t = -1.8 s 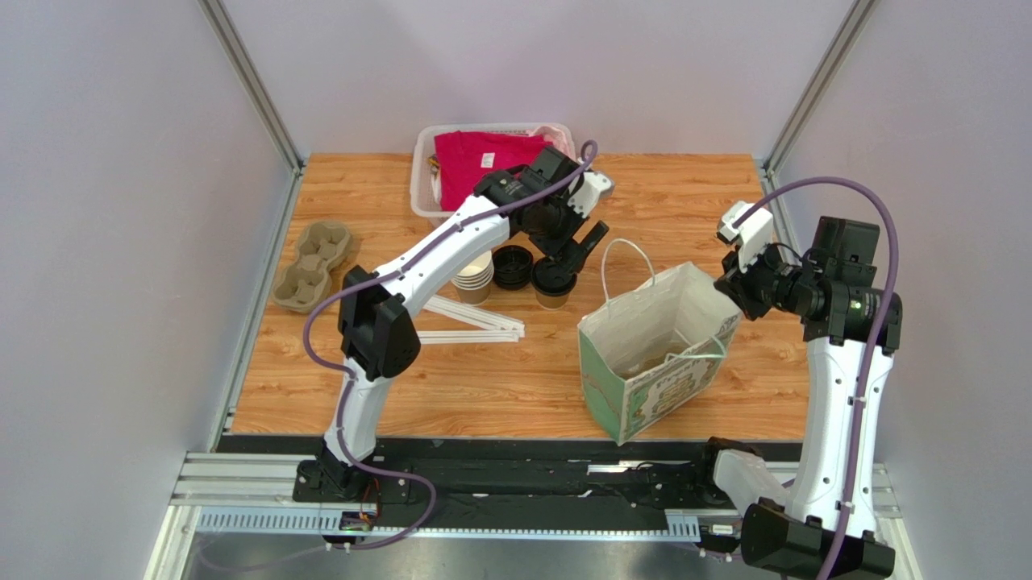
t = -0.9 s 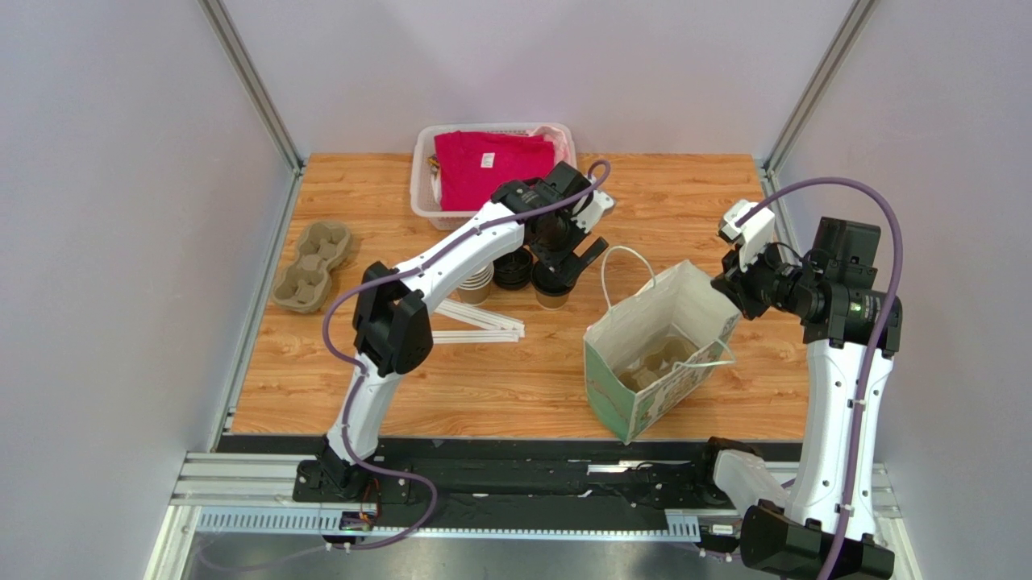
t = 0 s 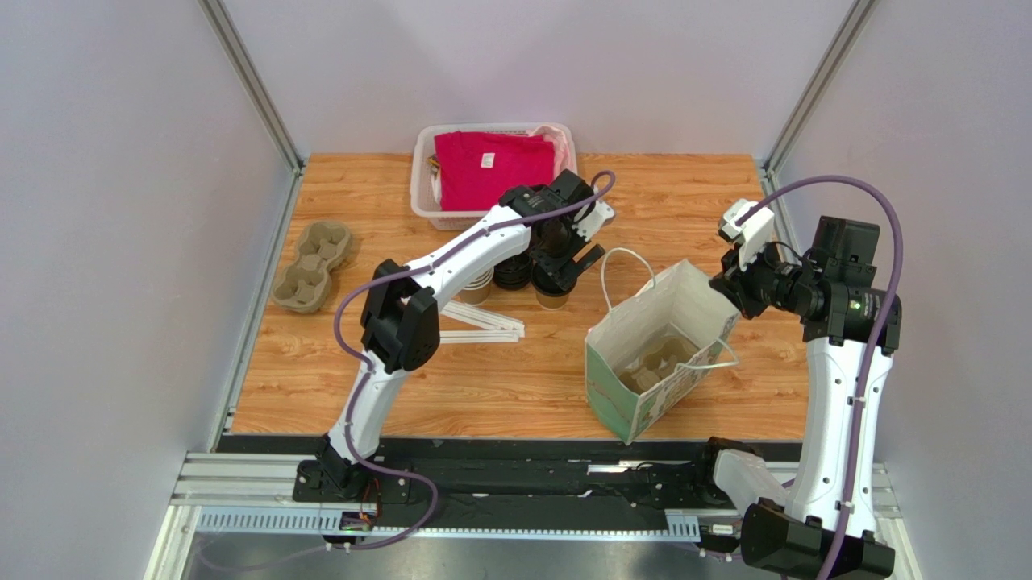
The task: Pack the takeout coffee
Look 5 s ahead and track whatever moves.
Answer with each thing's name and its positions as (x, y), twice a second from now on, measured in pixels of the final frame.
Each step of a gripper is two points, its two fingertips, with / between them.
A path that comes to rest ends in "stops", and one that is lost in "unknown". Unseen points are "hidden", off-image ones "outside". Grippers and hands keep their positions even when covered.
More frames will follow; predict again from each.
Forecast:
green printed paper bag: (658, 350) (659, 350) (660, 350) (658, 350) (655, 356) (641, 367) (622, 354) (608, 366) (597, 377) stops
brown coffee cup with black lid: (553, 284) (553, 284) (553, 284) (544, 244) (537, 239) (614, 318) (625, 350) (595, 370) (569, 384) stops
brown pulp cup carrier: (658, 364) (658, 364) (656, 364) (648, 363) (644, 350) (630, 363) (627, 352) (605, 370) (587, 382) stops
robot's left gripper: (545, 261)/(569, 287) (546, 263)/(569, 287) (548, 265)/(569, 288) (530, 222)/(552, 251) (504, 206)/(519, 258) (594, 294)/(582, 352) (620, 342)/(600, 393) (598, 335)/(582, 380) (592, 350)/(575, 391) (590, 364)/(569, 402) (589, 368)/(566, 406)
robot's right gripper: (713, 282)/(713, 282) (712, 282)/(712, 282) (710, 282)/(710, 282) (697, 275)/(697, 275) (677, 273)/(677, 273) (656, 284)/(656, 284) (661, 289)/(661, 289) (660, 311)/(660, 311) (652, 342)/(652, 342) (643, 322)/(670, 286) (606, 342)/(612, 296)

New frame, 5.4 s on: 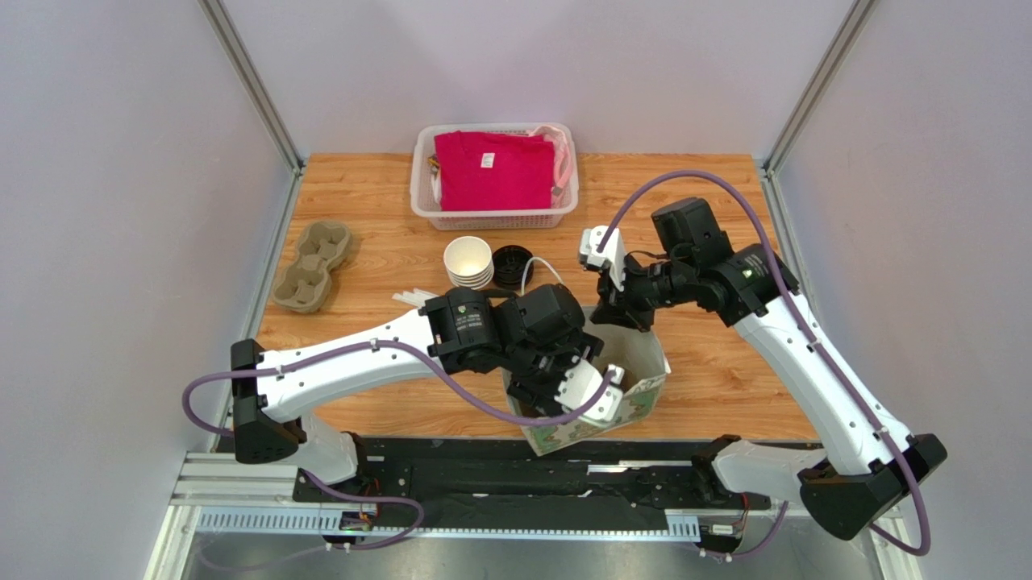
green printed paper bag: (584, 375) (570, 370) (557, 364) (553, 354) (562, 349) (570, 351) (576, 355) (569, 367) stops
brown coffee cup with black lid: (552, 374) (540, 361) (529, 348) (541, 339) (551, 337) (554, 344) (545, 355) (531, 362) (529, 366) (529, 364) (527, 357)
brown pulp cup carrier: (577, 380) (566, 376) (555, 372) (553, 364) (558, 361) (569, 360) (579, 361) (573, 378) (570, 385) (568, 382) (572, 365)
robot's left gripper: (570, 353)/(551, 393) (530, 314)/(528, 359) (528, 329)/(516, 372) (529, 318)/(520, 362) (537, 307)/(532, 354) (538, 320)/(534, 367) (533, 322)/(530, 368) (544, 340)/(537, 384) (538, 343)/(528, 386) (538, 345)/(528, 387) (529, 339)/(520, 380)
robot's right gripper: (594, 318)/(594, 318) (594, 314)/(594, 314) (586, 322)/(586, 322) (587, 319)/(587, 319) (598, 317)/(598, 317) (600, 318)/(600, 318) (604, 320)/(604, 320) (598, 326)/(598, 326) (581, 343)/(590, 309) (579, 368)/(586, 319) (575, 317)/(575, 317)

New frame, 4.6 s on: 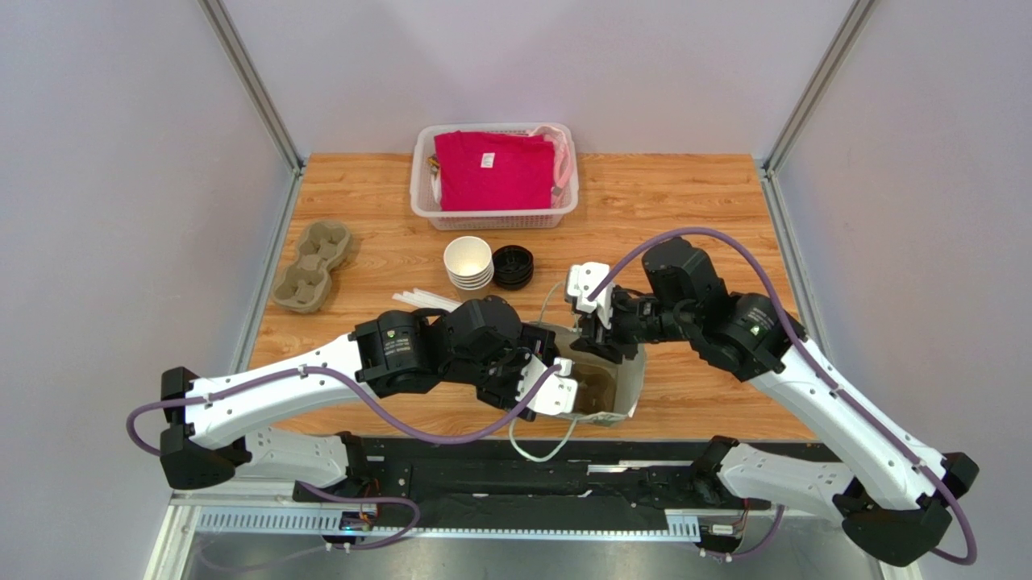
green printed paper bag: (564, 371) (568, 364) (552, 370) (542, 371) (541, 371) (538, 369) (528, 373) stops
brown coffee cup with black lid: (529, 364) (526, 355) (516, 353) (511, 354) (511, 354) (511, 354) (504, 353) stops
brown pulp cup carrier: (568, 382) (574, 358) (563, 367) (550, 368) (544, 361) (540, 356) (532, 360) (531, 368) stops
robot's left gripper: (537, 344)/(527, 387) (521, 344)/(511, 385) (515, 334)/(511, 376) (509, 338)/(508, 379) (507, 351)/(505, 391) (507, 353)/(505, 393) (511, 337)/(508, 375) (507, 338)/(502, 375) (504, 336)/(498, 374) stops
robot's right gripper: (573, 342)/(575, 328) (575, 325)/(575, 325) (562, 335)/(562, 335) (557, 329)/(557, 329) (560, 360)/(567, 332) (563, 355)/(563, 355) stops

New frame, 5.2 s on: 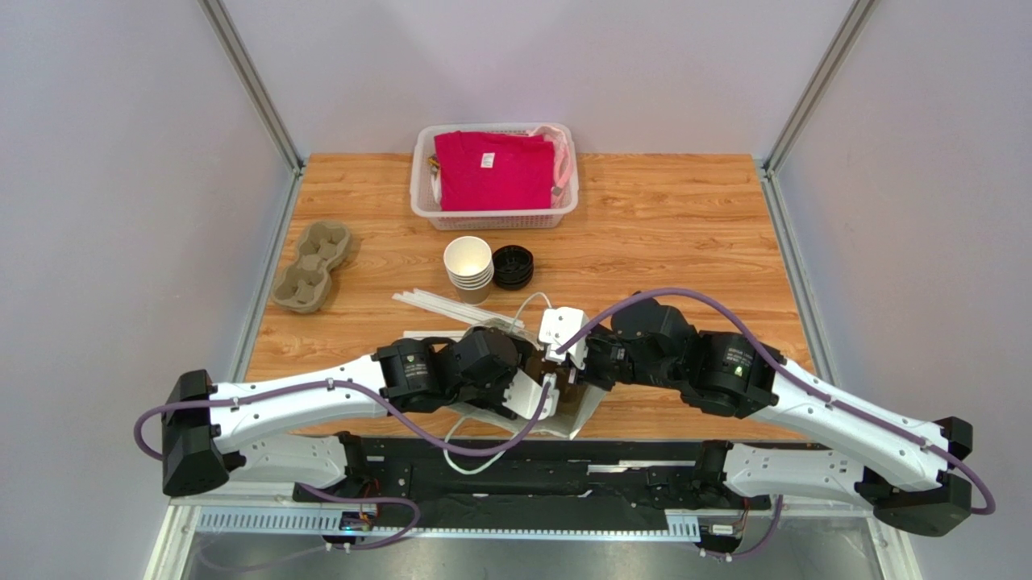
green printed paper bag: (524, 379) (527, 375) (538, 355) (543, 343) (551, 339) (558, 334) (554, 337) (549, 342) stops
brown coffee cup with black lid: (500, 359) (502, 356) (511, 343) (517, 336) (522, 333) (527, 329) (524, 332) (520, 337) (517, 341) stops
brown pulp cup carrier: (531, 372) (533, 370) (544, 359) (547, 349) (553, 344) (558, 340) (555, 343) (550, 348) (546, 352) stops
robot's left gripper: (501, 339)/(493, 376) (505, 342)/(497, 379) (510, 332)/(502, 368) (514, 320)/(507, 354) (521, 319)/(515, 352) (525, 312)/(520, 347) (521, 315)/(517, 350) (514, 325)/(510, 360) (517, 325)/(511, 367) (523, 313)/(516, 358) (521, 285)/(519, 335)
robot's right gripper: (556, 358)/(556, 358) (558, 359)/(558, 359) (563, 320)/(563, 320) (565, 298)/(565, 298) (570, 292)/(570, 292) stops

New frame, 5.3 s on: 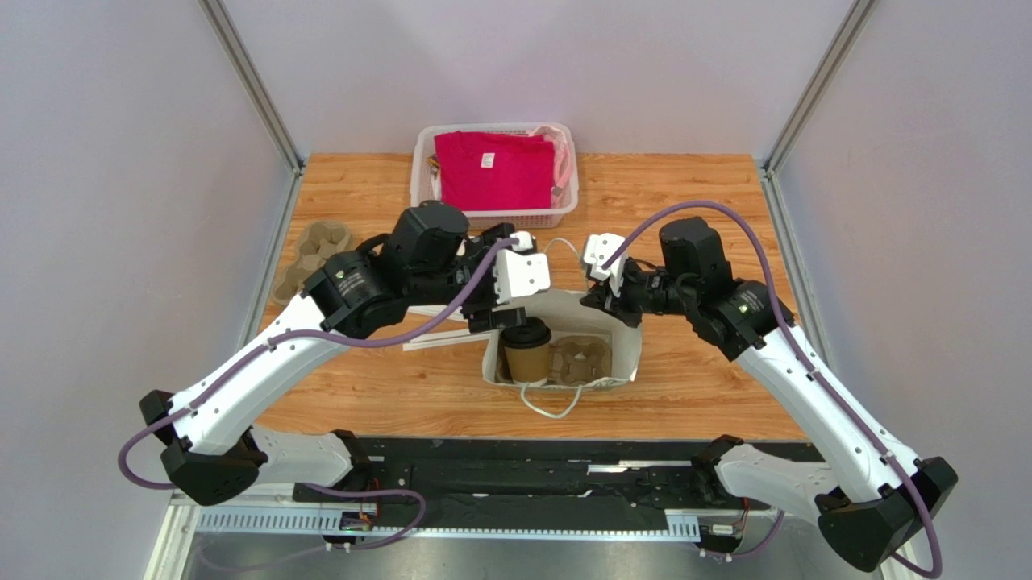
green printed paper bag: (561, 342) (572, 345) (579, 345) (585, 336) (595, 328) (601, 327) (601, 327) (601, 327) (603, 327) stops
brown coffee cup with black lid: (526, 350) (533, 354) (538, 353) (550, 340) (563, 331) stops
brown pulp cup carrier: (560, 359) (568, 363) (572, 363) (581, 356) (593, 351) (601, 350) stops
white wrapped straw: (461, 340) (461, 340) (461, 340) (461, 340) (461, 340) (460, 338) (458, 345) (458, 348) (459, 349) (442, 344) (486, 221)
robot's left gripper: (514, 261)/(521, 309) (439, 230)/(468, 270) (448, 296)/(463, 329) (450, 322)/(455, 335) (458, 328)/(462, 339) (459, 331)/(460, 335) (453, 334)/(453, 334) (462, 338)/(464, 346) (468, 345)/(471, 354) (457, 354)/(457, 354) (478, 221)/(478, 221)
robot's right gripper: (583, 300)/(583, 300) (590, 306)/(590, 306) (590, 308)/(590, 308) (600, 297)/(600, 297) (622, 285)/(622, 285) (629, 285)/(629, 285) (630, 284)/(630, 284) (629, 283)/(629, 283) (630, 285)/(630, 285) (631, 286)/(631, 286) (623, 278)/(623, 278)

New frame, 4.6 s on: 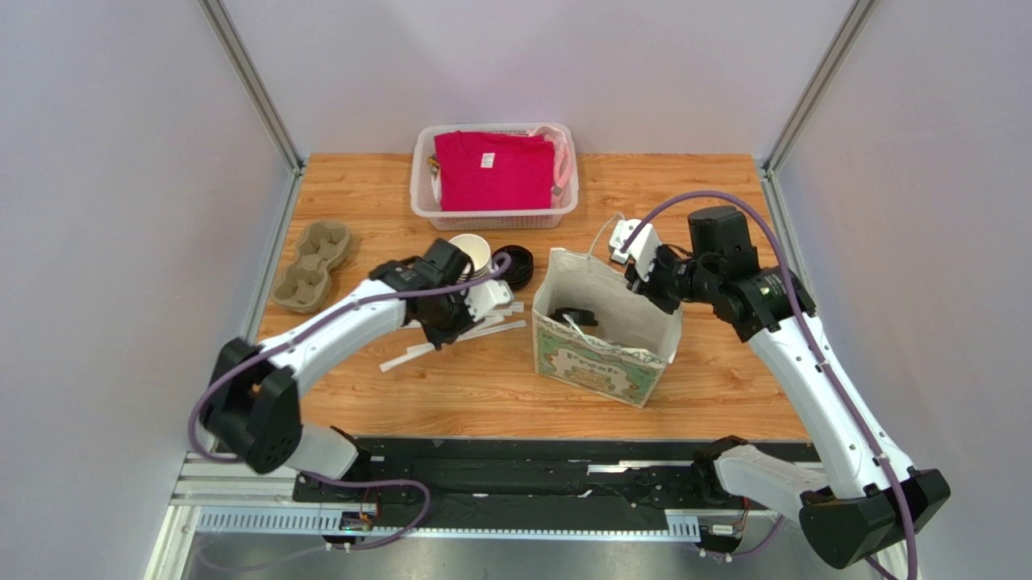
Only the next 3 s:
green printed paper bag: (605, 327) (608, 319) (597, 302) (594, 297) (599, 292) (600, 286) (601, 279)
brown coffee cup with black lid: (574, 329) (568, 327) (561, 308) (560, 303) hidden hidden hidden
brown pulp cup carrier: (605, 350) (603, 343) (595, 326) (590, 322) hidden hidden hidden
white wrapped straw: (439, 343) (494, 198) (580, 222) (587, 262) (588, 292) (590, 293) hidden
robot's left gripper: (452, 341)/(452, 341) (498, 202)/(498, 202) (584, 222)/(584, 222) (590, 257)/(590, 257) (584, 248)/(585, 263) (515, 140)/(539, 180) (406, 206)/(441, 215)
robot's right gripper: (631, 285)/(631, 285) (619, 272)/(619, 272) (612, 254)/(612, 254) (612, 249)/(618, 240) (616, 237)/(632, 216) (638, 180)/(685, 143) (715, 197)/(767, 194)

